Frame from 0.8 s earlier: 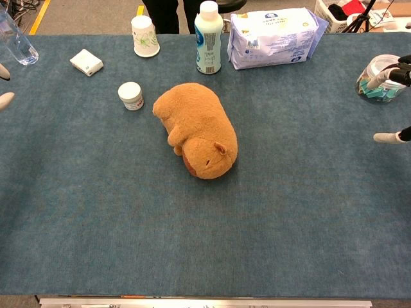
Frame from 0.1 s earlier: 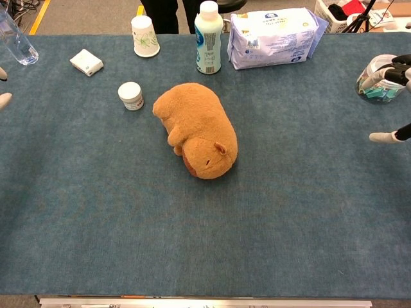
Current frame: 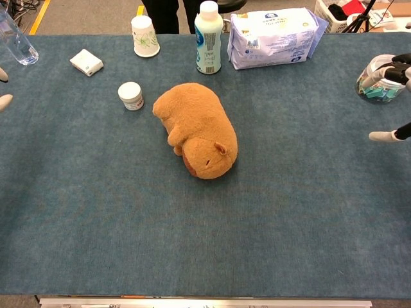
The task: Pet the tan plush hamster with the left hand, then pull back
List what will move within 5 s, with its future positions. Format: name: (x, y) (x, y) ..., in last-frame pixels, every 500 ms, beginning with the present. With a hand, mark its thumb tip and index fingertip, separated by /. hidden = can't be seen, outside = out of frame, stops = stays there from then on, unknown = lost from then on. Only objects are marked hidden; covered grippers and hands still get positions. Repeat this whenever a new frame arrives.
left robot hand: (12, 96)/(8, 80) (17, 100)/(13, 83) (71, 103)/(73, 81) (128, 117)/(139, 91) (179, 148)/(199, 122) (200, 160)/(223, 134) (212, 163)/(234, 139) (216, 162)/(232, 143) (220, 159)/(230, 144) (223, 156)/(232, 144) (222, 151)/(225, 146)
right robot hand: (369, 135)/(363, 86) (366, 135)/(359, 86) (393, 132)/(382, 83) (410, 129)/(397, 80) outside outside outside outside outside outside outside

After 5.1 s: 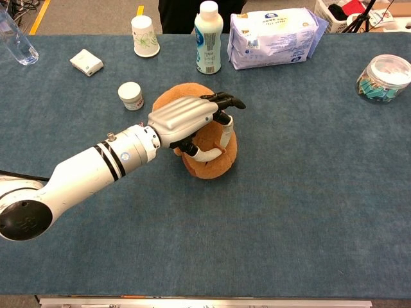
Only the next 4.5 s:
left robot hand: (222, 151)/(223, 147) (223, 152)/(246, 129) (223, 151)/(230, 145) (224, 153)/(234, 145) (225, 154)/(244, 135) (225, 152)/(228, 148) (221, 153)/(228, 141) (200, 149)/(230, 100) (127, 118)/(141, 76) (28, 108)/(33, 66)
human hand: outside outside outside outside outside outside outside outside (287, 15)/(291, 17) (302, 47)/(309, 45)

